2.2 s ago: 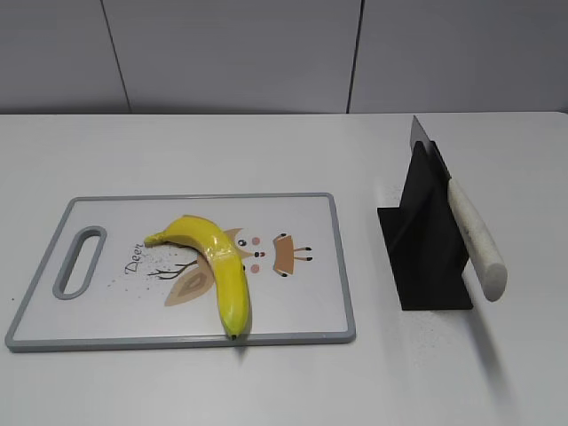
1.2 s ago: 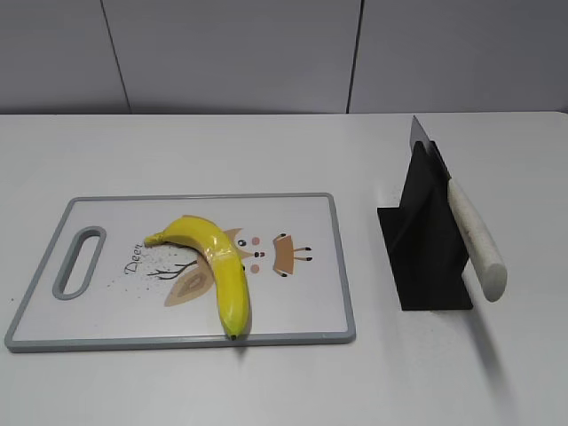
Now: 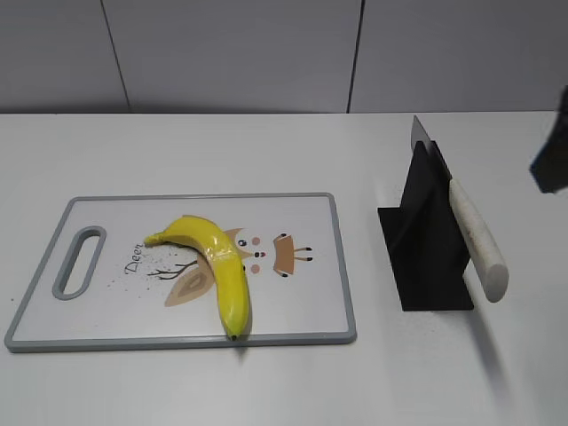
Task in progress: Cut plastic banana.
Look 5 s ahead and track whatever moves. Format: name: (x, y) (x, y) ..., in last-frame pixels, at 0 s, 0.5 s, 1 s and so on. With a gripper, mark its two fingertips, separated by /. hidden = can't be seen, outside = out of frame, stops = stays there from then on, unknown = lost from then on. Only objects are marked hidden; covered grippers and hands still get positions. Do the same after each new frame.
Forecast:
white-handled knife: (456, 204) (456, 204) (456, 204) (458, 202) (477, 181) (496, 121) (436, 109) (335, 132) (241, 155) (236, 157) (237, 166)
robot's left gripper: outside outside outside outside outside outside outside outside (60, 113)/(61, 175) (118, 156)/(120, 184) (129, 190)/(129, 190)
robot's right gripper: (533, 175)/outside (461, 224)/(525, 222) (450, 267)/(498, 265) (463, 269)/(484, 268) (484, 226)/(507, 226) (515, 165)/(539, 166) (458, 119)/(474, 111) (413, 148)/(414, 134) (339, 155)/(336, 142) (333, 156)/(330, 143) (330, 169)/(327, 157)

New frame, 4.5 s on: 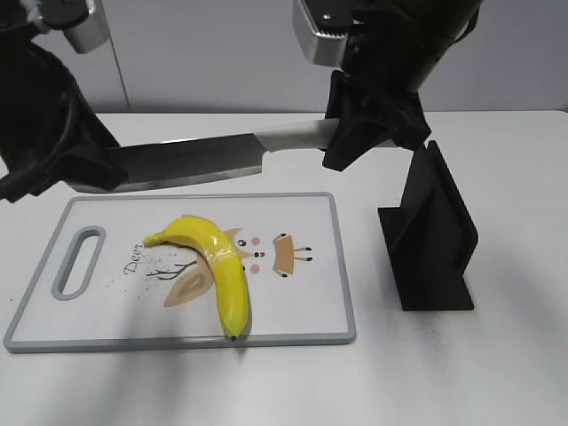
white-handled knife: (236, 157) (236, 164) (246, 220) (242, 212) (234, 174) (232, 145) (267, 140) (333, 66) (384, 87) (448, 121) (468, 156)
robot's left gripper: (118, 155)/(119, 188) (128, 188)/(128, 189) (163, 260)/(164, 261) (163, 252)/(163, 252) (115, 176)/(115, 176) (113, 155)/(113, 183) (68, 68)/(101, 106) outside outside outside outside
robot's right gripper: (333, 156)/(330, 143) (331, 166)/(328, 154) (333, 245)/(332, 235) (338, 237)/(336, 227) (338, 146)/(336, 133) (341, 144)/(339, 132) (360, 142)/(361, 130) (368, 91)/(382, 87) (412, 117)/(431, 117) (479, 158)/(501, 159) (475, 195)/(496, 196)

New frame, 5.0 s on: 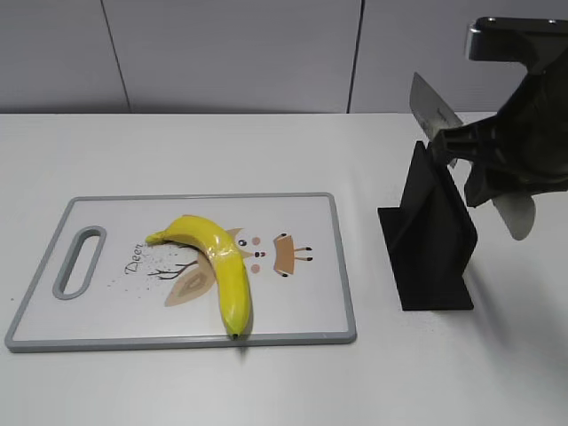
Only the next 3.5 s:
white-handled knife: (469, 153) (466, 194) (462, 212) stops
robot's right gripper: (476, 193)/(497, 195) (475, 238)/(496, 240) (444, 248)/(510, 253) (543, 302)/outside outside outside stops

